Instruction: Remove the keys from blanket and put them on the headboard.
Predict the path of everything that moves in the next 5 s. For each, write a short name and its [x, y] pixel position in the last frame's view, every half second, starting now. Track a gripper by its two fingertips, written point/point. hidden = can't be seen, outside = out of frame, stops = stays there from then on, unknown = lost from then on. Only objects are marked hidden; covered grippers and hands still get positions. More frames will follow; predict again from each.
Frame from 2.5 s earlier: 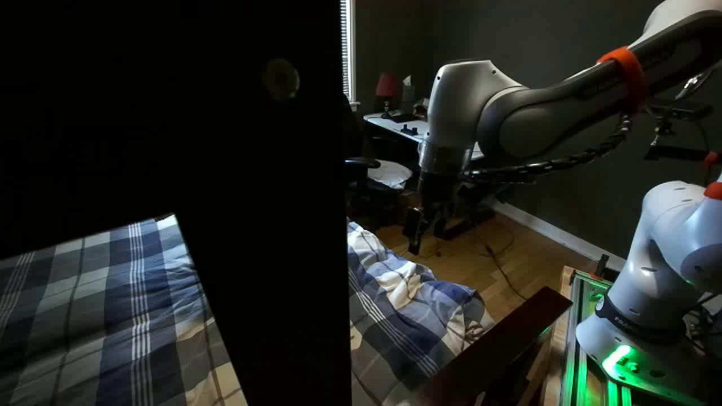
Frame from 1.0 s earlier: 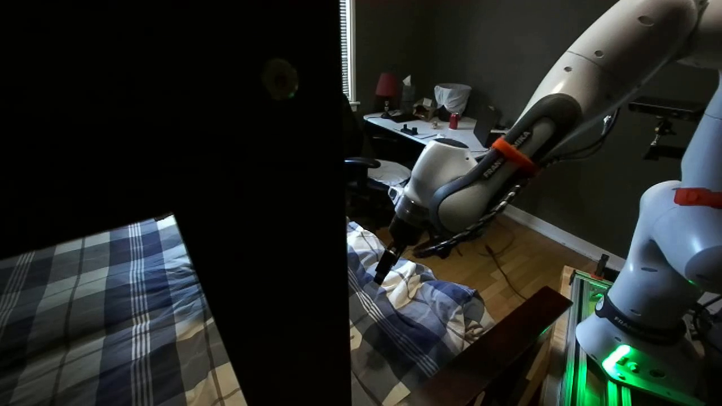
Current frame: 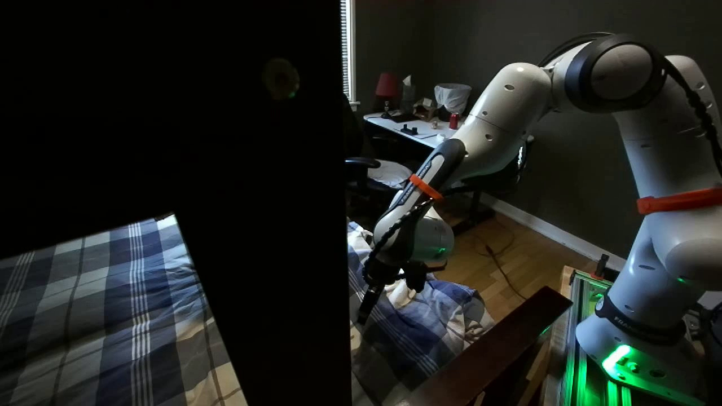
gripper: [370, 306]/[362, 323] [367, 304]/[359, 321] [354, 309]/[347, 324] [337, 320]/[333, 332] [331, 331]/[329, 341] [328, 332]/[326, 340] [325, 336]/[324, 338] [325, 340]/[325, 341] [306, 320]/[306, 320] [282, 286]/[282, 287] [265, 315]/[265, 316]

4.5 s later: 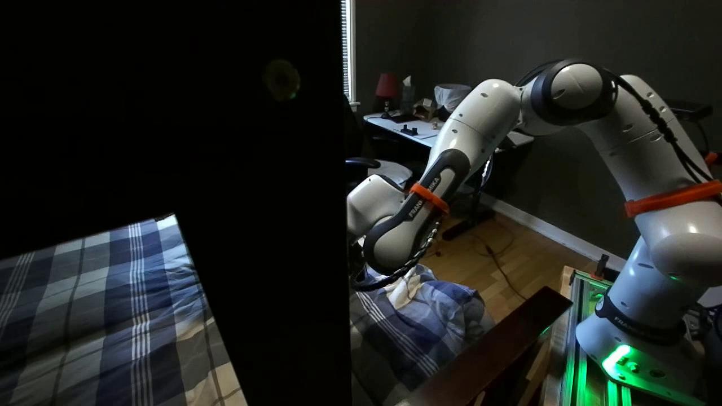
keys on a keyring: hidden hidden hidden hidden hidden [382, 388] [413, 385] [410, 398] hidden hidden hidden
gripper: [281, 286]/[281, 287] [265, 321]/[265, 322] [289, 365]/[290, 367] [303, 376]/[303, 378] [331, 382]/[331, 383] [374, 369]/[375, 370] [406, 366]/[407, 367] [411, 386]/[412, 387] [395, 398]/[395, 399] outside outside

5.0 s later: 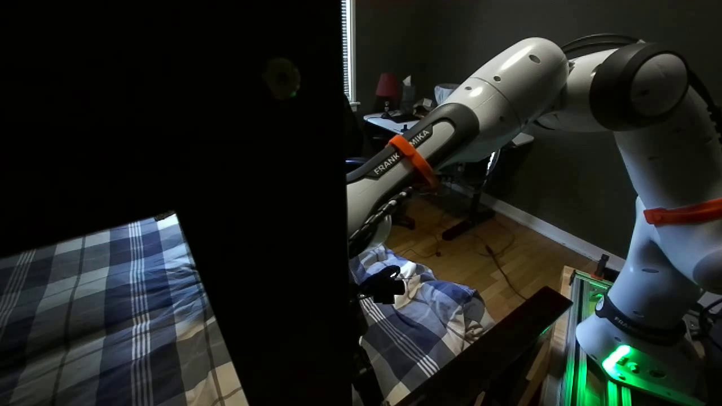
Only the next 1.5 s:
gripper: outside outside [362, 384]/outside [371, 318]/[376, 345]

